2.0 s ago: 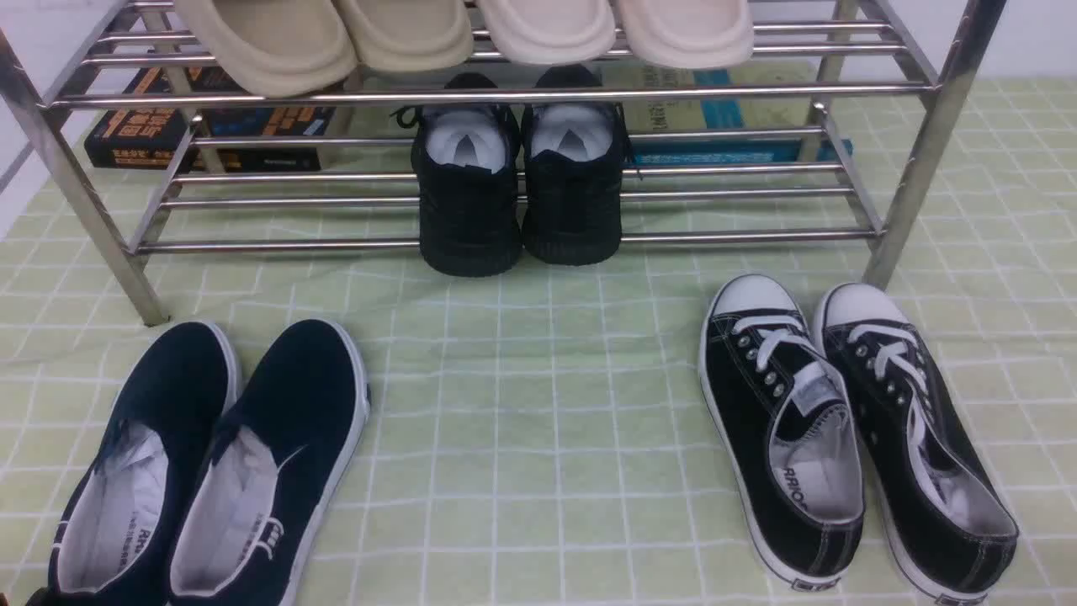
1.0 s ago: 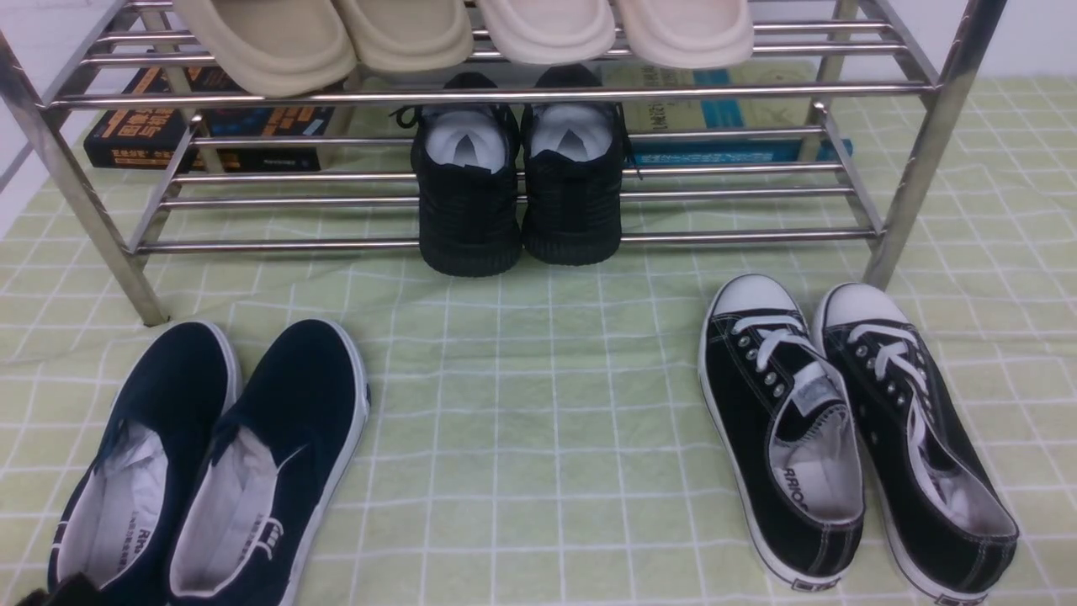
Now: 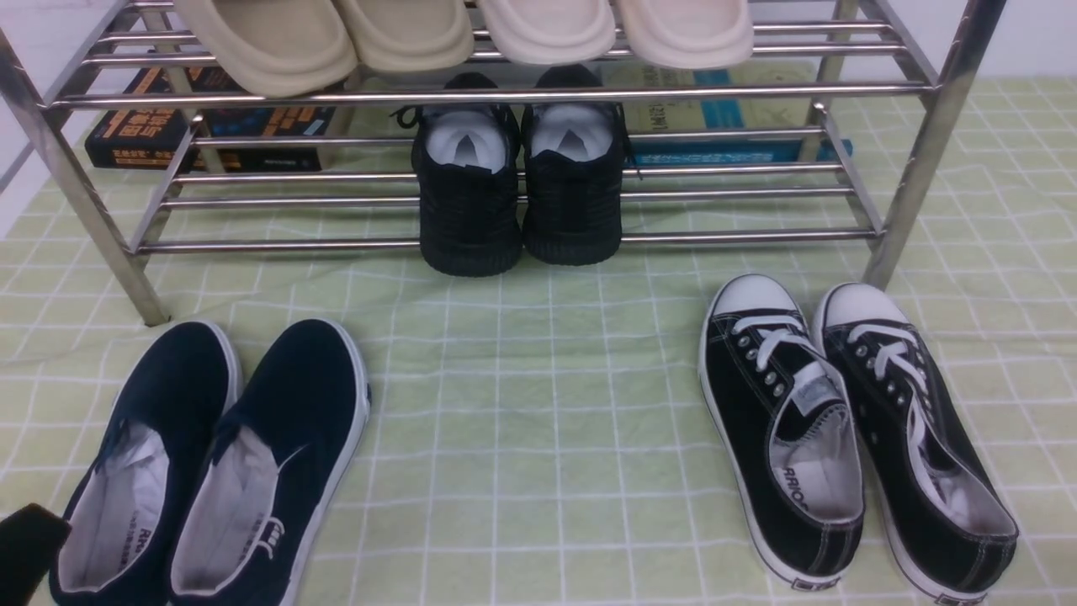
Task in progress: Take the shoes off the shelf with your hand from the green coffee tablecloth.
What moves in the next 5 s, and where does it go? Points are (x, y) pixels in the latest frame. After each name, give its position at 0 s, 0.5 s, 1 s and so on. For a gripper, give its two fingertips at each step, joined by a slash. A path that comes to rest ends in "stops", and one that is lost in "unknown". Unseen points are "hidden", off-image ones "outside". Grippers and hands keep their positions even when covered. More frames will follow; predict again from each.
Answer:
black knit sneaker: (468, 175) (468, 175) (468, 175) (468, 175) (468, 175) (468, 175) (468, 175) (468, 175) (466, 179) (451, 196) (453, 233)
robot's left gripper: (40, 533)/(42, 531) (118, 448)/(118, 448) (250, 300)/(295, 296) (432, 178)/(467, 209) (470, 174)/(488, 217) (475, 167)/(493, 212) (460, 153)/(495, 221) (471, 135)/(504, 203) (470, 163)/(499, 224) (452, 227)/(460, 238) (455, 254)/(466, 264)

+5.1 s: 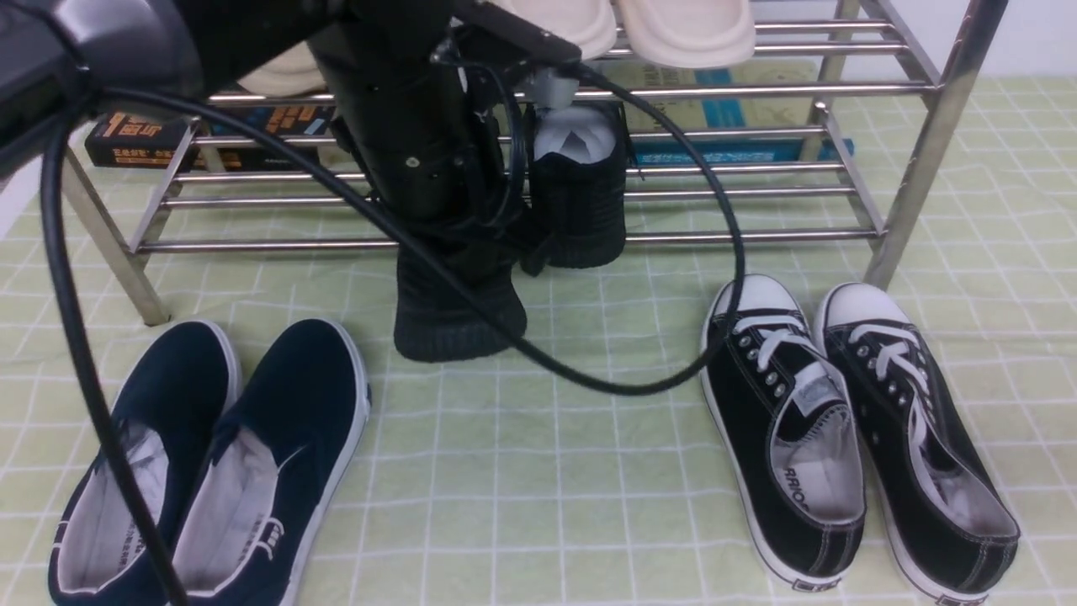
black knit sneaker: (454, 241) (454, 370) (470, 434) (479, 461) (483, 470) stops
robot's left gripper: (467, 262)/(479, 270) (460, 390)/(475, 400) (467, 469)/(482, 478) (479, 500)/(524, 528) (380, 440)/(390, 445) (152, 495)/(155, 496) (289, 265)/(292, 266) (85, 300)/(88, 300) (64, 513)/(68, 513) (86, 494)/(89, 493) (86, 500)/(90, 500)
robot's right gripper: outside outside outside outside outside (848, 410)/(849, 409) (688, 348)/(690, 347) (681, 332)/(684, 330) (555, 238)/(597, 207) (550, 216)/(593, 155) (543, 245)/(575, 186)

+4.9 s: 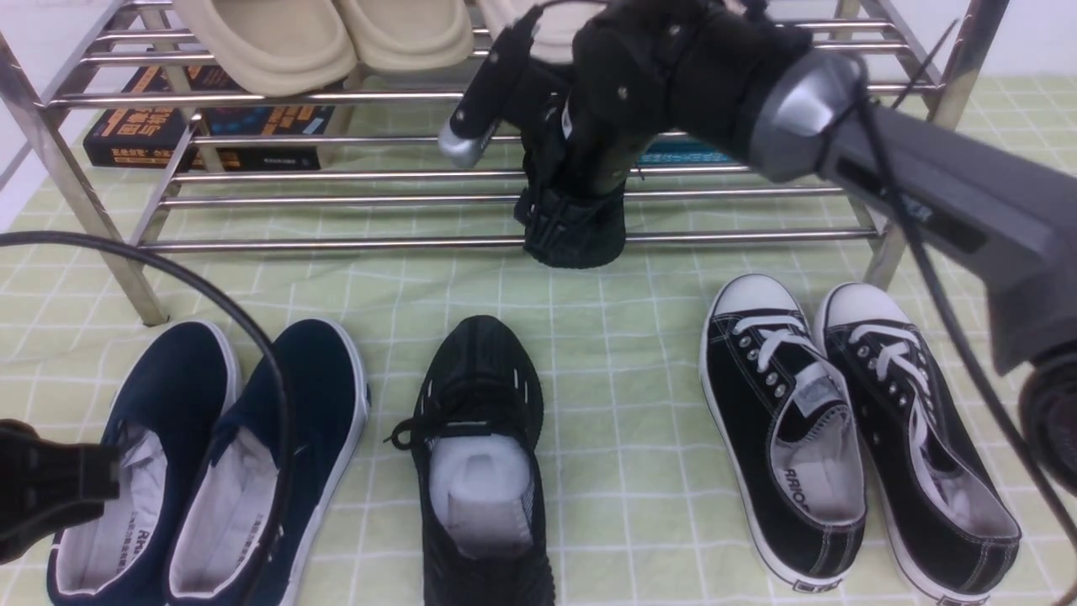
black knit sneaker: (574, 168) (579, 178) (567, 185) (618, 290) (643, 310) (642, 262) (640, 258) (655, 258) (637, 267) (610, 319) (640, 374)
robot's left gripper: (87, 494)/(90, 494) (85, 516)/(89, 515) (85, 519)/(89, 519) (73, 525)/(77, 525) (69, 535)/(73, 535) (68, 541)/(72, 541) (67, 554)/(71, 553) (71, 557)/(75, 556) stops
robot's right gripper: (544, 236)/(577, 176) (575, 232)/(577, 228) (581, 204)/(584, 200) (656, 255)/(659, 250) (698, 286)/(702, 280) (703, 209)/(706, 203) (688, 218)/(691, 212) (694, 196)/(697, 190) (652, 247)/(656, 241) (597, 310)/(601, 303) (680, 403)/(685, 395)

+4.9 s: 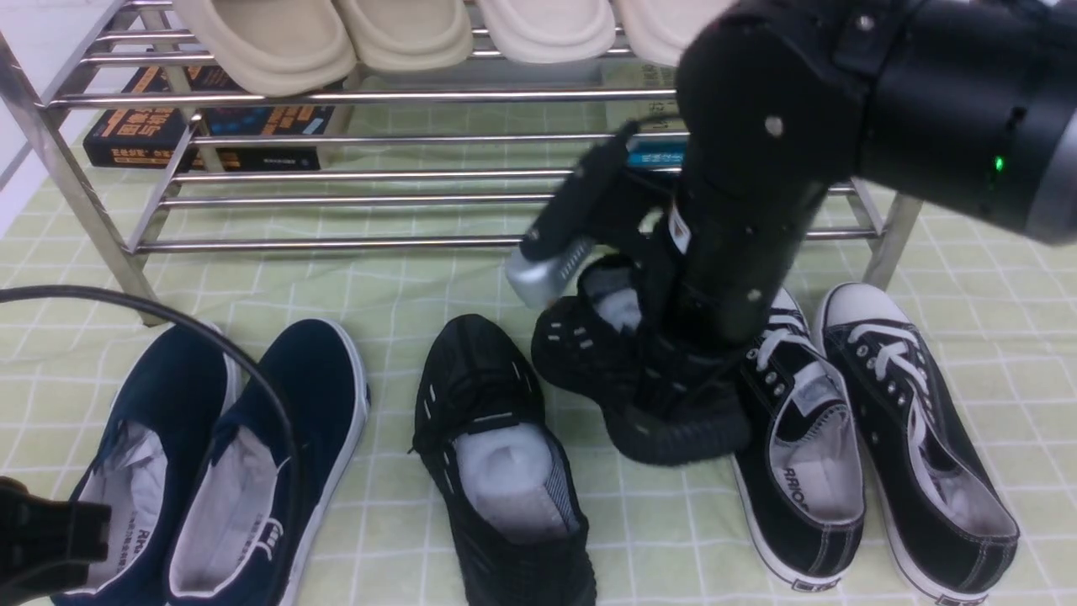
black knit sneaker: (640, 367) (640, 404) (641, 441) stops
robot's left gripper: (70, 563)/(75, 563) (58, 571)/(65, 571) (57, 571)/(65, 571) (56, 571)/(67, 570) (54, 572)/(68, 570) (49, 598)/(63, 596) (49, 602)/(64, 601) (52, 590)/(67, 588) outside/(10, 417) outside outside
robot's right gripper: (675, 383)/(679, 375) (638, 446)/(644, 438) (705, 327)/(715, 315) outside (992, 464)/(992, 464) (973, 507)/(974, 506) (1013, 537)/(1015, 534) outside outside outside outside

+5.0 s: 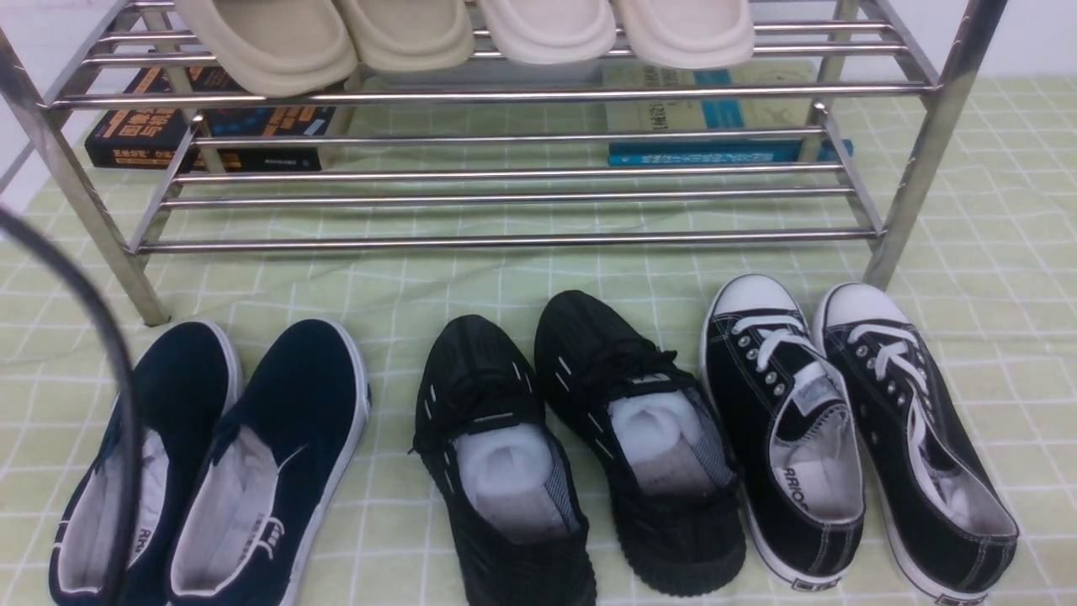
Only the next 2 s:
robot's left gripper: outside outside outside (17, 553)/(35, 551) outside

